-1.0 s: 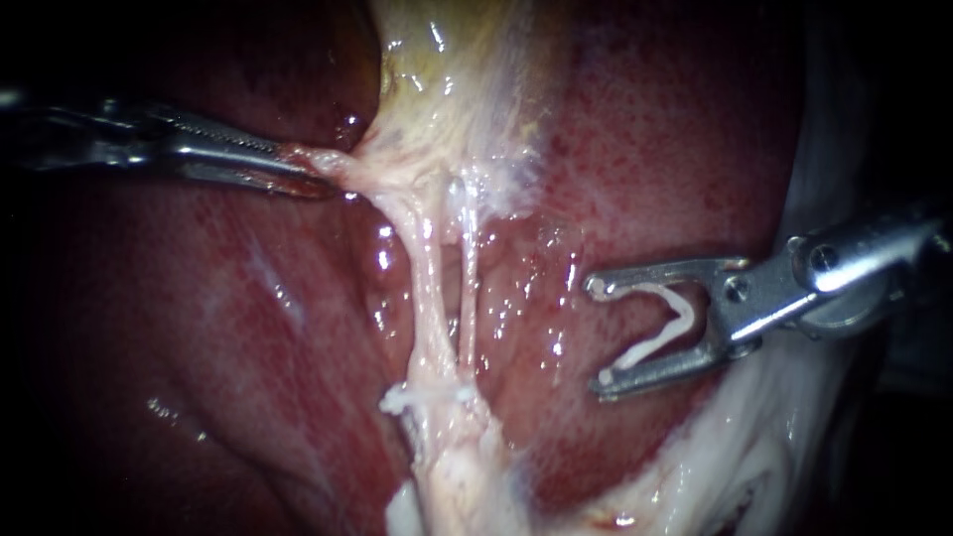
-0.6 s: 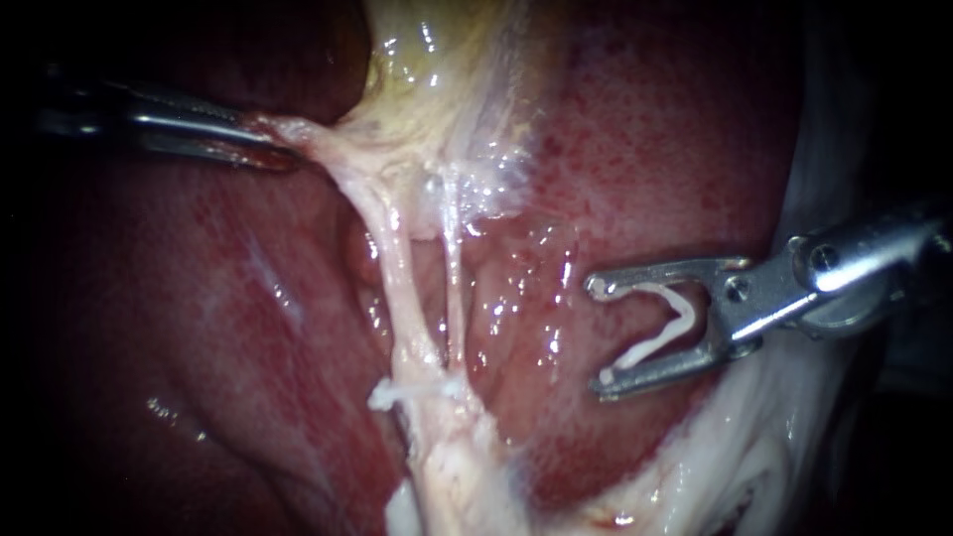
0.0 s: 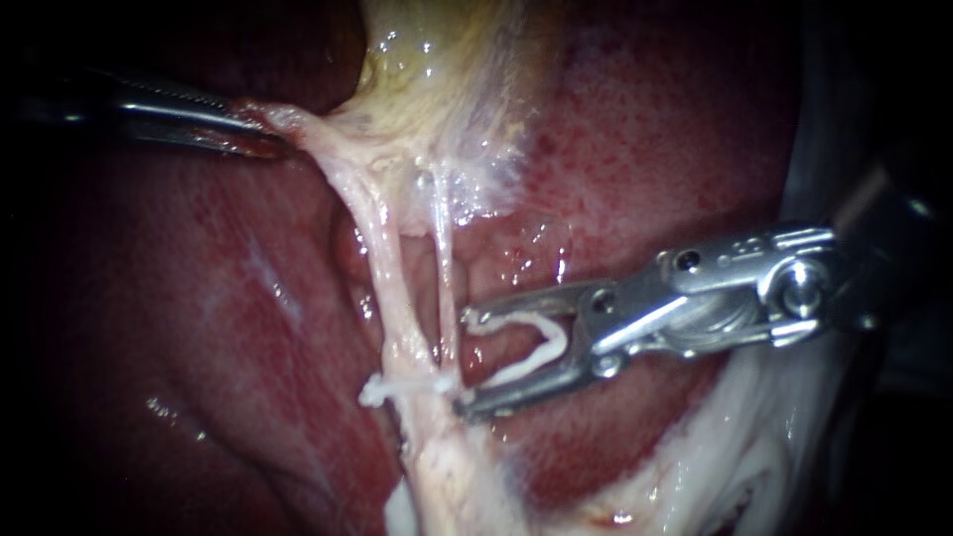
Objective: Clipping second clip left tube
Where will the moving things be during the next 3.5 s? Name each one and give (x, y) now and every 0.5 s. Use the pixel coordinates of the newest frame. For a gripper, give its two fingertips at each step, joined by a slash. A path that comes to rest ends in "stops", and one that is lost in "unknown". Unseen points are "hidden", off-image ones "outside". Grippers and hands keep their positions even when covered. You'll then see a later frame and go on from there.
white surgical clip: (523, 351) (469, 368) (471, 354) (471, 348) (442, 356) (402, 377) (392, 380) (381, 383)
right gripper: (463, 317)/(460, 408) (417, 342)/(408, 424) (424, 329)/(412, 405) (426, 326)/(414, 398) (398, 333)/(383, 405) (348, 357)/(344, 426) (334, 371)/(333, 416) (320, 386)/(322, 406)

